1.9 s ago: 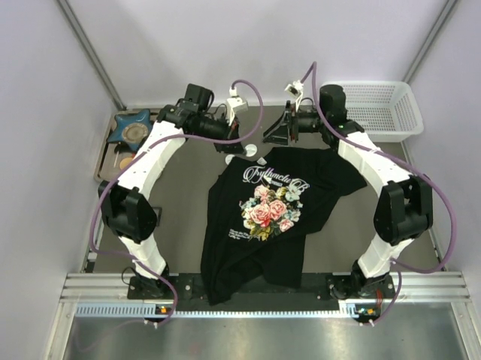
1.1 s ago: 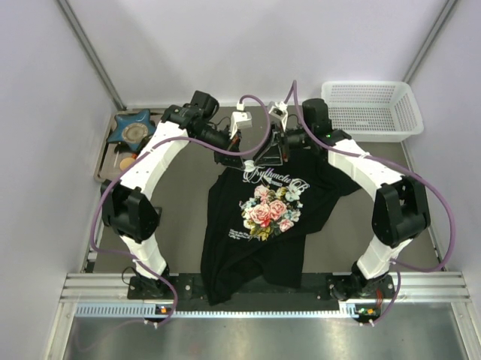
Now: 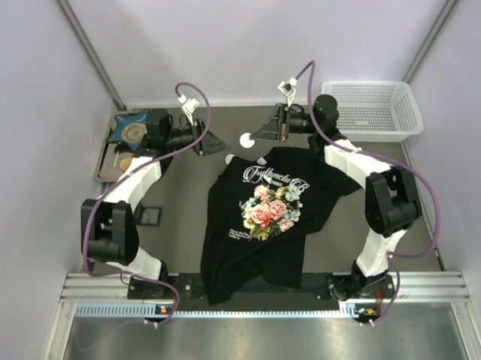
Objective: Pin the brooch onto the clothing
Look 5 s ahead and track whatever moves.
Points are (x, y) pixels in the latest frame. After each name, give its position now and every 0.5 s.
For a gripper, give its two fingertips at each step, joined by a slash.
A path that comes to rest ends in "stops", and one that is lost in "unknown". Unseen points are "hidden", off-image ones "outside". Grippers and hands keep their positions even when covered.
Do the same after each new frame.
round brooch with white back and colourful face: (247, 140) (245, 138) (244, 139) (244, 140) (242, 140) (240, 139) (239, 139) (238, 137) (238, 136) (234, 142) (222, 160)
left gripper: (229, 146)/(228, 148) (235, 134)/(233, 139) (242, 137)/(241, 141) (241, 138)/(241, 142) (239, 139)/(238, 142) (237, 139)/(236, 142) (236, 138)/(236, 141) (236, 137)/(235, 140) (235, 136)/(234, 139) (231, 141)/(231, 144) (221, 158)/(220, 161)
right gripper: (250, 136)/(251, 138) (248, 134)/(250, 137) (247, 134)/(248, 137) (246, 135)/(247, 138) (244, 137)/(245, 140) (242, 139)/(243, 143) (241, 138)/(243, 141) (241, 135)/(242, 138) (240, 132)/(242, 135) (247, 128)/(242, 137) (247, 145)/(244, 151)

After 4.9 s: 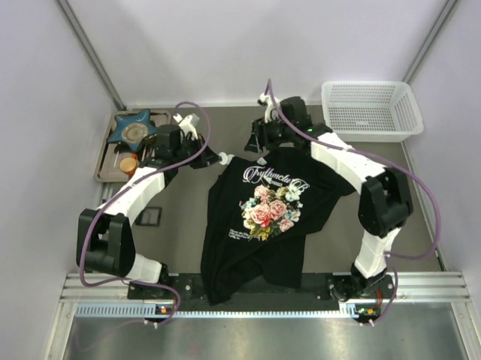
round brooch with white back and colourful face: (222, 158) (219, 170) (218, 172) (213, 168) (207, 162) (204, 161) stops
left gripper: (221, 157)/(220, 160) (218, 168)/(216, 171) (217, 171)/(216, 174) (213, 166)/(211, 169) (206, 160)/(205, 163) (203, 160)/(202, 163) stops
right gripper: (248, 143)/(245, 150) (239, 154)/(236, 161) (236, 161)/(233, 168) (243, 145)/(240, 152) (235, 147)/(233, 154) (234, 156)/(232, 163) (233, 155)/(234, 162) (234, 156)/(234, 163) (233, 158)/(234, 164) (233, 161)/(234, 166) (233, 167)/(234, 170)

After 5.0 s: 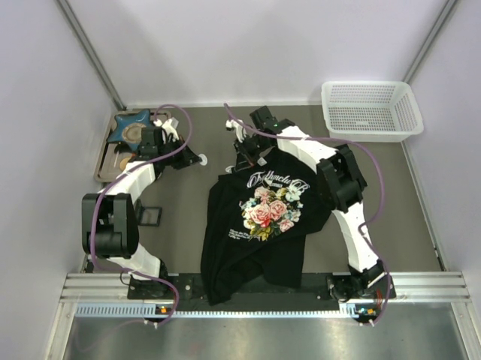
round brooch with white back and colourful face: (202, 159) (205, 169) (213, 178) (216, 180) (219, 183) (229, 180) (231, 179) (230, 181) (232, 180) (234, 175) (236, 173)
round brooch with pink face: (230, 169) (243, 210) (243, 211) (242, 210) (241, 210) (236, 201) (234, 195) (234, 194) (233, 192) (234, 188) (234, 186)
left gripper: (201, 157)/(200, 160) (205, 167)/(203, 170) (212, 176)/(211, 179) (215, 179)/(214, 182) (218, 181)/(216, 184) (228, 179)/(227, 182) (231, 178)/(229, 181) (230, 180)/(229, 183) (232, 178)/(231, 181) (233, 174)/(232, 177) (234, 172)/(233, 175)
right gripper: (233, 169)/(234, 171) (248, 199)/(249, 202) (245, 168)/(245, 175) (244, 177)/(244, 184) (242, 186)/(243, 192) (239, 177)/(240, 181) (236, 173)/(238, 175) (237, 172)/(238, 174) (238, 171)/(239, 173) (239, 172)/(240, 174) (244, 168)/(244, 173)

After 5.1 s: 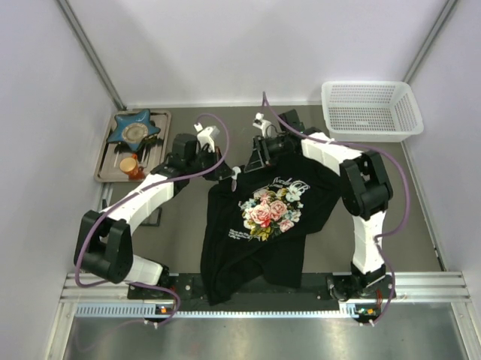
round brooch with white back and colourful face: (236, 173) (242, 174) (246, 175) (246, 175) (245, 174) (241, 169) (240, 169) (239, 168) (260, 200) (266, 230) (266, 230)
round brooch with pink face: (234, 185) (239, 185) (243, 187) (243, 187) (242, 185) (239, 181) (237, 181) (236, 180) (250, 205) (253, 227) (253, 227)
left gripper: (234, 172)/(233, 175) (240, 173)/(239, 176) (243, 174)/(243, 177) (243, 174)/(243, 177) (243, 173)/(242, 175) (239, 169)/(239, 172) (238, 168)/(237, 171) (236, 167)/(236, 170) (258, 198)/(256, 200) (247, 202)/(240, 200) (235, 181)/(229, 181)
right gripper: (245, 166)/(245, 173) (256, 158)/(258, 170) (253, 172)/(255, 183) (250, 173)/(251, 181) (247, 173)/(249, 177) (243, 169)/(245, 172) (243, 166)/(244, 169) (250, 155)/(250, 161) (277, 143)/(273, 150) (286, 148)/(285, 154) (287, 154)/(287, 160)

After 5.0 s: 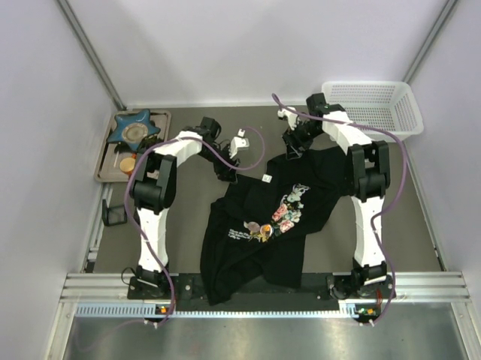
round brooch with white back and colourful face: (266, 230) (264, 227) (233, 180) (225, 173) (225, 173) (225, 173) (222, 168) (213, 153) (210, 146) stops
round brooch with pink face: (253, 227) (251, 224) (229, 181) (222, 178) (222, 178) (222, 178) (219, 173) (211, 161) (207, 155) stops
black floral T-shirt: (270, 217) (269, 216) (261, 211) (259, 206) (259, 206) (259, 206) (257, 204) (254, 198) stops
left gripper: (235, 182)/(229, 182) (231, 175)/(228, 176) (170, 166)/(166, 167) (166, 170)/(162, 169) (207, 140)/(199, 141) (217, 150)/(212, 150) (213, 147)/(210, 147) (204, 135)/(200, 135) (190, 133)/(183, 133) (186, 173)/(176, 169) (177, 185)/(172, 183)
right gripper: (288, 154)/(288, 160) (281, 157)/(283, 162) (289, 152)/(292, 153) (294, 142)/(297, 142) (293, 142)/(296, 142) (292, 141)/(295, 142) (288, 138)/(291, 139) (279, 132)/(282, 133) (289, 124)/(299, 137) (305, 151)/(322, 167) (327, 166)/(335, 172)

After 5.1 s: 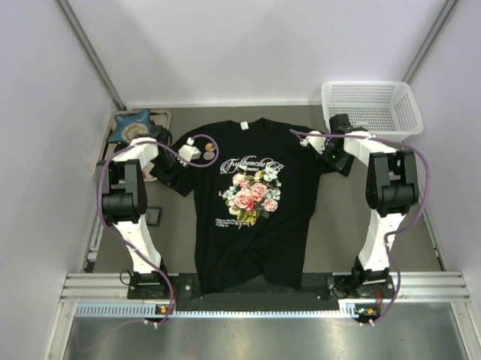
round brooch with white back and colourful face: (210, 147) (217, 150) (217, 150) (217, 150) (217, 150) (217, 150) (217, 150) (217, 150) (217, 150) (216, 139) (214, 130)
round brooch with pink face: (209, 155) (216, 158) (216, 158) (216, 158) (216, 158) (216, 158) (216, 158) (216, 158) (216, 158) (214, 147) (212, 139)
black floral T-shirt: (253, 195) (255, 196) (256, 196) (256, 196) (256, 197) (258, 200) (259, 201) (259, 201) (259, 200) (260, 190) (261, 182)
left gripper: (174, 185)/(171, 184) (172, 190)/(165, 186) (183, 204)/(168, 204) (193, 227)/(175, 227) (195, 198)/(179, 199) (197, 162)/(186, 163) (202, 136)/(193, 136) (204, 134)/(197, 134) (203, 133)/(199, 133) (201, 124)/(197, 124) (199, 117)/(195, 117)
right gripper: (334, 167)/(337, 169) (323, 165)/(343, 175) (310, 211)/(330, 216) (295, 272)/(311, 268) (303, 275)/(312, 274) (309, 229)/(318, 232) (283, 144)/(299, 157) (275, 120)/(286, 133) (282, 127)/(286, 131) (282, 121)/(285, 123) (281, 115)/(284, 118)

